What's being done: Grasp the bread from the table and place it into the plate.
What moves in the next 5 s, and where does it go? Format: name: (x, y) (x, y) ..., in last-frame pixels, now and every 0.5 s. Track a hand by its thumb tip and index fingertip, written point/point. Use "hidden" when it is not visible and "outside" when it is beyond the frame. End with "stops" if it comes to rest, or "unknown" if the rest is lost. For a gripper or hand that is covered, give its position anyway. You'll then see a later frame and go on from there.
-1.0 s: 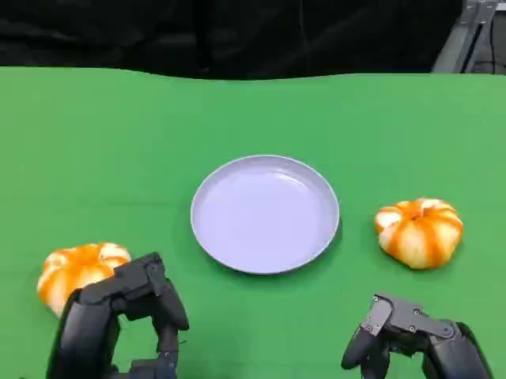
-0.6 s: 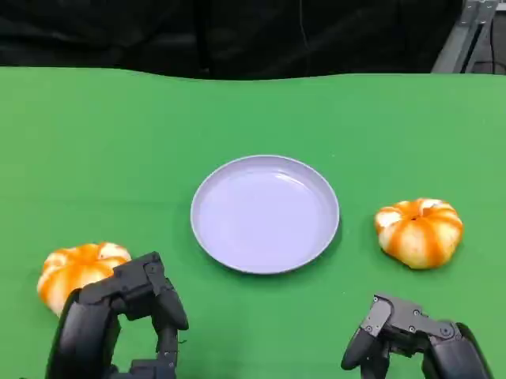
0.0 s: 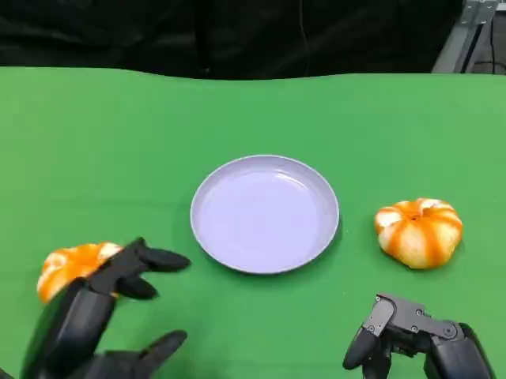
orange striped bread bun: (85, 280) (85, 280) (85, 280) (92, 266) (130, 226) (193, 196) (258, 187) (277, 178) (277, 179) (273, 189) (269, 198)
left robot hand: (183, 335)/(188, 263) (115, 314)/(131, 209) (95, 308)/(101, 239) (100, 292)/(93, 245) (136, 261)/(129, 208) (193, 237)/(191, 179) (251, 225)/(256, 169) (270, 219)/(279, 168) (269, 220)/(281, 176) (264, 225)/(278, 188) (258, 230)/(275, 200)
right robot hand: (375, 369)/(347, 366) (370, 366)/(342, 363) (368, 364)/(340, 362) (367, 367)/(338, 365) (367, 368)/(338, 366) (365, 370)/(336, 368) (366, 374)/(337, 371) stops

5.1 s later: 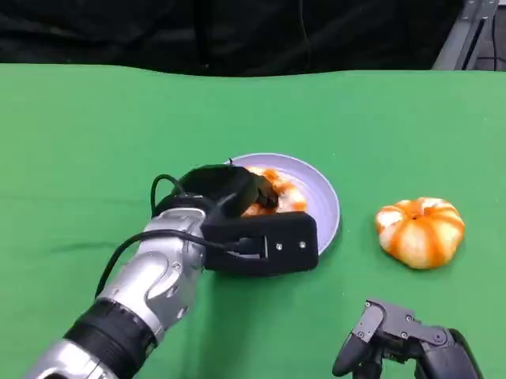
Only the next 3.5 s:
orange striped bread bun: (268, 200) (277, 186) (272, 191) (269, 188) (267, 183) (265, 177) stops
left robot hand: (257, 231)/(274, 203) (259, 223)/(276, 183) (254, 226)/(270, 190) (259, 221)/(272, 178) (266, 214)/(276, 160) (274, 207)/(281, 143) (210, 262)/(228, 234) (161, 304)/(188, 305)

